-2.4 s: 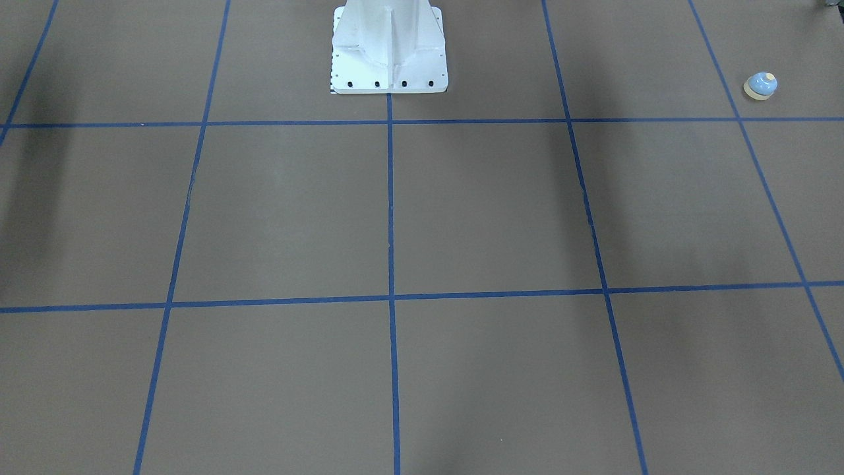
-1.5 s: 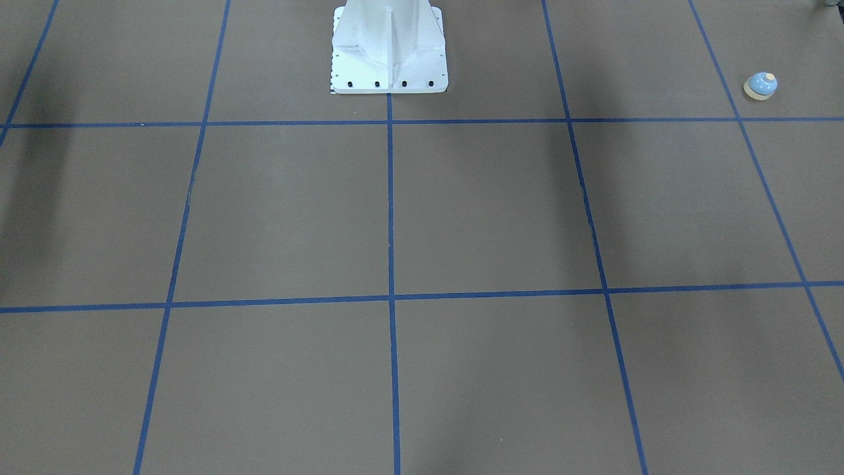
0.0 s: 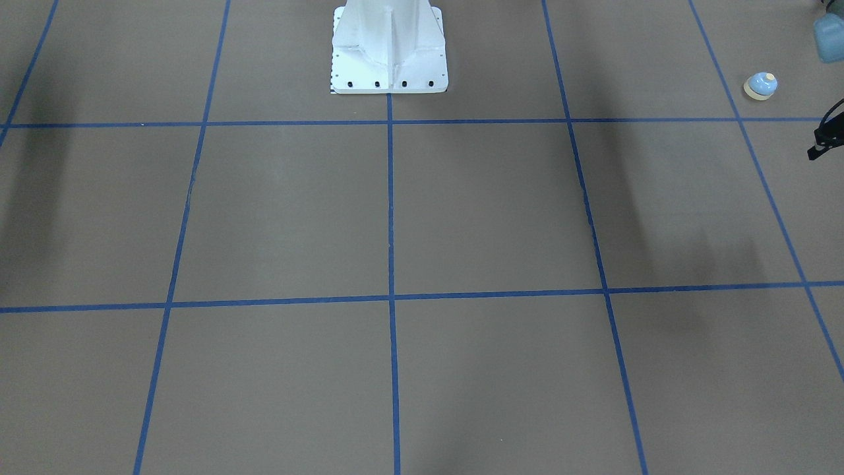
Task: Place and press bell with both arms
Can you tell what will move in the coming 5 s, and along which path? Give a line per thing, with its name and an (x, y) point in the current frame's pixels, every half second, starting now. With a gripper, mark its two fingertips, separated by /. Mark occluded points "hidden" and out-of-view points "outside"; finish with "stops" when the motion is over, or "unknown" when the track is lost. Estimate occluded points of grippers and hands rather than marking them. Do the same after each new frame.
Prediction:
small blue bell: (761, 86) (761, 86) (761, 86) (761, 86) (761, 86) (761, 86) (761, 86) (761, 86) (760, 86) (756, 88) (741, 98)
robot's left gripper: outside/(810, 157) (812, 136)/(771, 130) (794, 107)/(755, 102) (790, 94)/(752, 89) (783, 90)/(747, 84) (782, 88)/(746, 82) (780, 87)/(744, 81) (776, 87)/(744, 81) (771, 89)/(745, 84) (769, 77)/(744, 71) (750, 78)/(724, 70)

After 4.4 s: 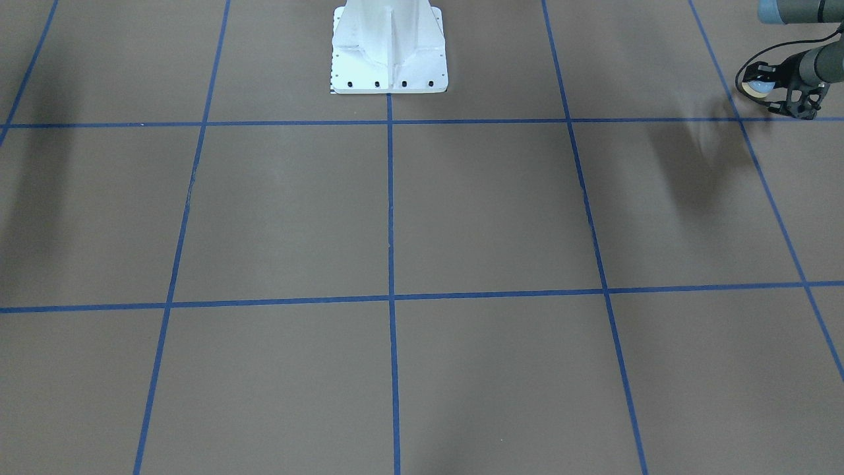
small blue bell: (758, 86) (743, 96) (726, 111) (693, 155) (650, 175) hidden hidden hidden hidden (401, 256) (401, 256)
robot's left gripper: (770, 82)/(744, 75) (754, 73)/(728, 65) (741, 117)/(711, 110) (716, 153)/(681, 149) (602, 190)/(565, 191) (486, 227)/(451, 232) (432, 250)/(399, 255) (419, 244)/(387, 248) (414, 242)/(373, 245) (421, 248)/(373, 251) (506, 260)/(456, 261)

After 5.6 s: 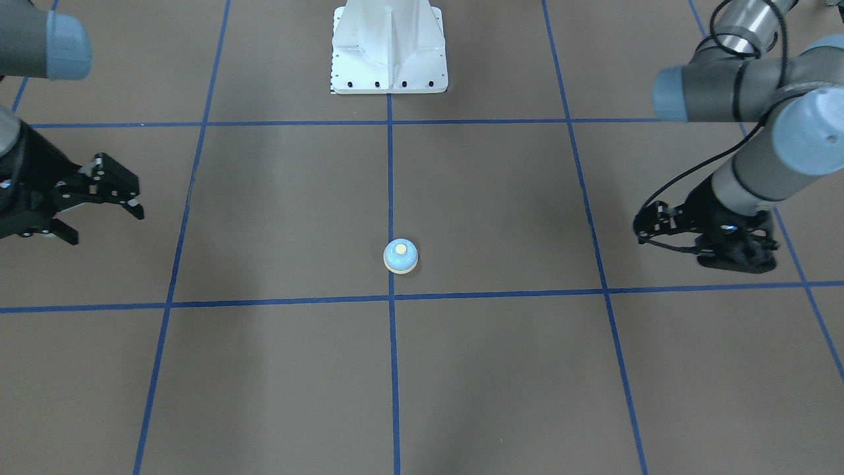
robot's left gripper: (688, 246)/(636, 239) outside/(791, 201) outside outside outside stops
robot's right gripper: (143, 218)/(82, 241) (279, 215)/(221, 237) (385, 226)/(329, 243) (430, 241)/(399, 248) (408, 254)/(408, 254) (403, 256)/(403, 256) (403, 255)/(403, 255) (403, 255)/(403, 255) (403, 255)/(403, 255) (410, 252)/(410, 252) (394, 254)/(362, 260)

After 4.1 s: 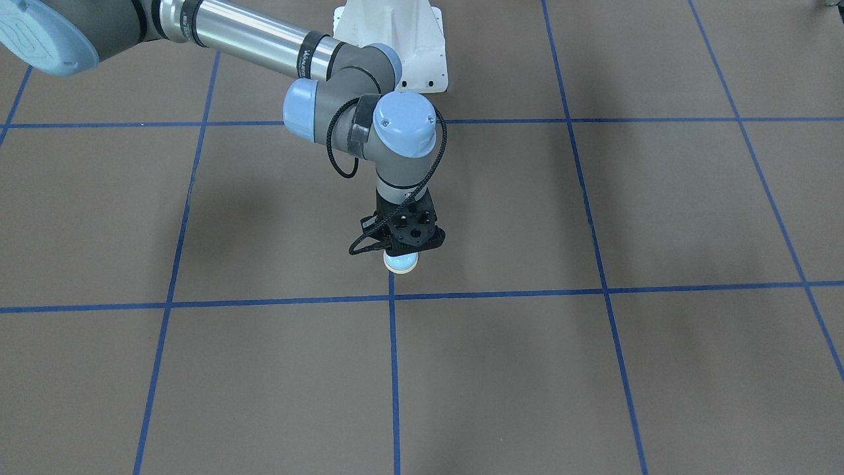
robot's right gripper: (404, 254)/(404, 254) (413, 251)/(410, 251) (368, 257)/(321, 266) (178, 276)/(112, 295) outside outside outside outside stops

